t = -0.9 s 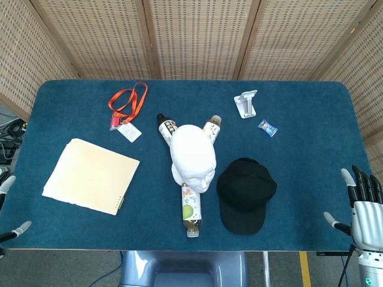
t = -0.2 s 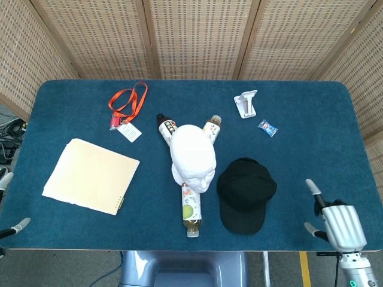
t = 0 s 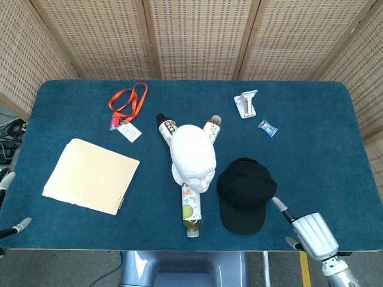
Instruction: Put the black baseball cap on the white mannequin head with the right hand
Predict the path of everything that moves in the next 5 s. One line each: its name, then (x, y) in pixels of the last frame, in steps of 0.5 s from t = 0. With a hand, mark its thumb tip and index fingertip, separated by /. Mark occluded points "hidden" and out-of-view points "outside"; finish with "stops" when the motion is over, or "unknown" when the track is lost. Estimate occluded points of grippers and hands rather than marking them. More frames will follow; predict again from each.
black baseball cap: (245, 195) (245, 195) (245, 195) (245, 195) (246, 189) (248, 177) (253, 160) (253, 150) (254, 146) (267, 131) (271, 113)
right robot hand: (287, 238)/(274, 199) (256, 239)/(236, 213) (238, 234)/(222, 216) (234, 229)/(220, 212) (238, 222)/(224, 205) (247, 209)/(236, 189) (253, 190)/(245, 170) (257, 178)/(252, 162) (264, 170)/(262, 157) (276, 146)/(279, 136) (276, 126)/(280, 117)

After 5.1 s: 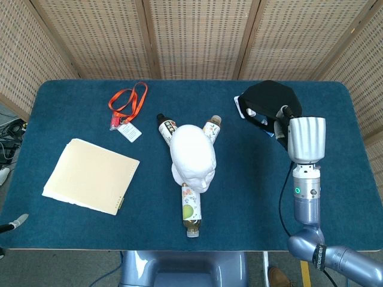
black baseball cap: (272, 110) (240, 98) (194, 114) (186, 126) (196, 147) (198, 157) (198, 159) stops
right robot hand: (276, 123)/(279, 114) (244, 123)/(245, 114) (198, 139)/(196, 132) (190, 149)/(188, 142) (207, 172)/(205, 166) (210, 183)/(208, 177) (210, 188)/(209, 182) (209, 190)/(206, 184) (218, 193)/(197, 181) (275, 194)/(257, 170) (325, 192)/(319, 155)

